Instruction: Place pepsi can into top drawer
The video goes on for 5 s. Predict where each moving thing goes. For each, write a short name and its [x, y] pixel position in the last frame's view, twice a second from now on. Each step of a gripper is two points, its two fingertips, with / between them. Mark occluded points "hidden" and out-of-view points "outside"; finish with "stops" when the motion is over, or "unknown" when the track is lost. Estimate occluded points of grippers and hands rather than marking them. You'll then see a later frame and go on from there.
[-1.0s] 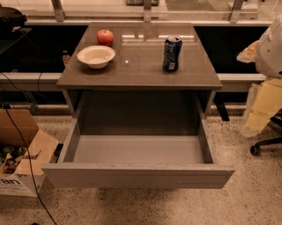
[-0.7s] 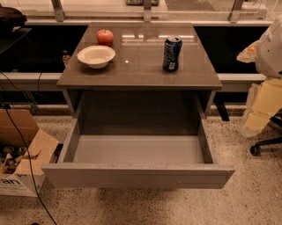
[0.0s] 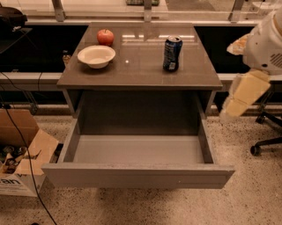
blue pepsi can: [172, 54] [172, 54] [172, 54] [172, 54] [172, 54] [172, 54] [172, 54] [171, 54] [168, 54] [173, 56] [176, 68]
robot gripper with yellow fingers: [225, 118]/[228, 50] [204, 99]/[215, 42] [192, 87]/[203, 41] [182, 79]/[197, 37] [172, 71]/[191, 34] [164, 65]/[185, 33] [162, 61]/[176, 39] [160, 58]/[168, 44] [160, 55]/[164, 48] [164, 59]/[168, 51] [167, 73]/[171, 62]

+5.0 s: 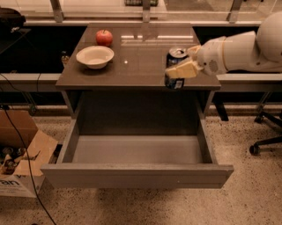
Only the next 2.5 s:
blue pepsi can: [176, 68] [173, 92] [170, 100] [169, 118] [169, 127] [170, 133]
robot gripper with yellow fingers: [167, 73]/[171, 62] [163, 97]/[168, 85] [160, 105]/[166, 94] [160, 123]/[165, 112] [161, 132]/[165, 122] [162, 136]/[166, 127]

